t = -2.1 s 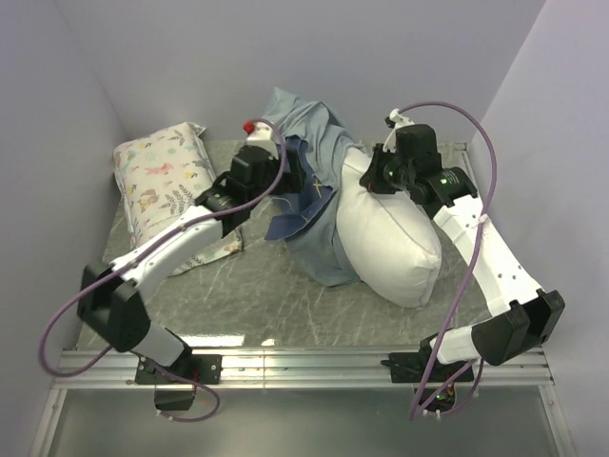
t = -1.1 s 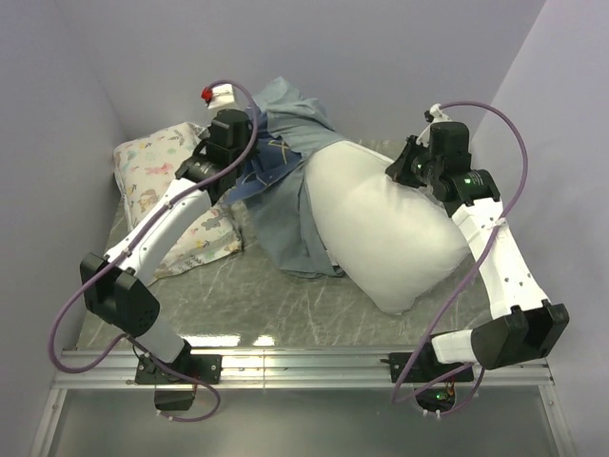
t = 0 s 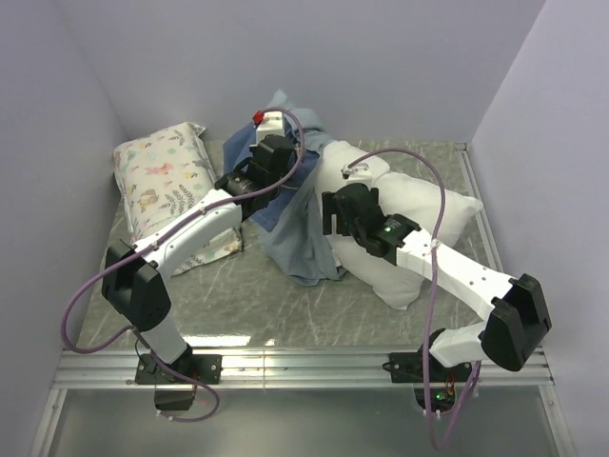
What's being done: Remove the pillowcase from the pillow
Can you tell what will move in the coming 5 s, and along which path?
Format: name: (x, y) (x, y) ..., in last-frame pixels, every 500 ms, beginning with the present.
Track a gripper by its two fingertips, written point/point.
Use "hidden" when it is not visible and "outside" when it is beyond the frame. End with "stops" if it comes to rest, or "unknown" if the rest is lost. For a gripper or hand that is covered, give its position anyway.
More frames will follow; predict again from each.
white pillow: (369, 206) (366, 208) (368, 208) (381, 210) (380, 209) (378, 203) (391, 209) (390, 224) (390, 230) (390, 231) (385, 219)
blue-grey pillowcase: (283, 190) (280, 193) (285, 194) (301, 190) (296, 190) (279, 202) (287, 204) (294, 197) (291, 196) (290, 196) (286, 195)
robot's left gripper: (279, 165)/(279, 165) (285, 192)/(285, 192) (289, 192)/(290, 192) (267, 180)/(297, 178) (297, 201)/(297, 201) (226, 169)/(226, 169) (231, 164)/(238, 159) (272, 164)/(302, 159) (300, 209)/(307, 208) (304, 206)/(306, 206) (269, 192)/(269, 192)
robot's right gripper: (327, 219)/(357, 216) (324, 225)/(353, 227) (342, 220)/(342, 220) (354, 207)/(354, 207) (355, 203)/(355, 203) (374, 188)/(374, 188) (387, 187)/(387, 187) (384, 201)/(384, 201) (363, 193)/(391, 196) (317, 222)/(346, 215) (346, 207)/(346, 207)

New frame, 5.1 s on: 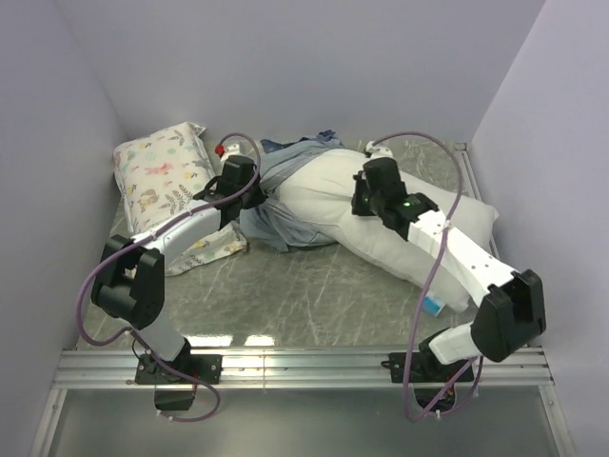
white pillow: (383, 215) (395, 223) (402, 234) (403, 237) (401, 238) (401, 238) (400, 231) (413, 226) (418, 218) (413, 214) (412, 219)
blue-grey pillowcase: (285, 195) (289, 197) (296, 200) (303, 200) (300, 196) (299, 196) (297, 190) (296, 191) (300, 193) (306, 194) (310, 197)
robot's left gripper: (262, 193)/(263, 193) (270, 192)/(271, 191) (258, 193)/(281, 185) (278, 233)/(305, 228) (283, 231)/(283, 231) (282, 230)/(283, 230) (275, 214)/(276, 214) (259, 191)/(259, 191) (263, 204)/(263, 204) (267, 209)/(267, 209) (276, 217)/(276, 217)
robot's right gripper: (355, 202)/(355, 202) (376, 197)/(376, 197) (373, 205)/(373, 205) (367, 208)/(367, 208) (342, 209)/(368, 206) (314, 226)/(344, 213) (340, 211)/(340, 211) (375, 199)/(375, 199) (391, 169)/(391, 169) (409, 139)/(409, 139) (383, 153)/(383, 153)

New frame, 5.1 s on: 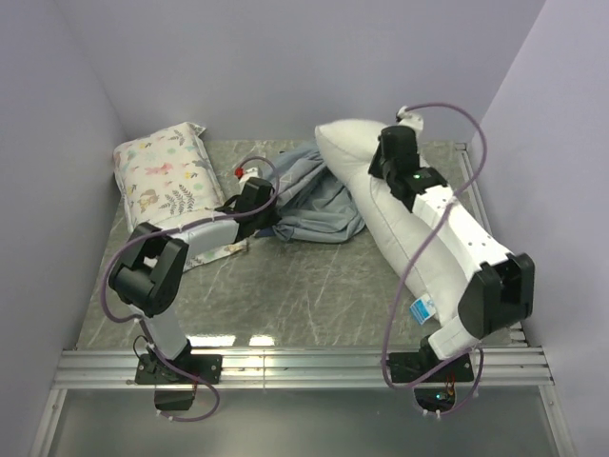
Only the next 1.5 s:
white pillow: (412, 220) (403, 228) stops
blue-grey pillowcase: (310, 197) (302, 202) (296, 202) (296, 202)
robot's left gripper: (277, 217)/(277, 217) (261, 201)/(286, 195) (233, 205)/(260, 199) (225, 219)/(253, 214)
robot's right gripper: (376, 162)/(376, 162) (350, 172)/(364, 176) (355, 178)/(383, 184) (372, 204)/(401, 210)

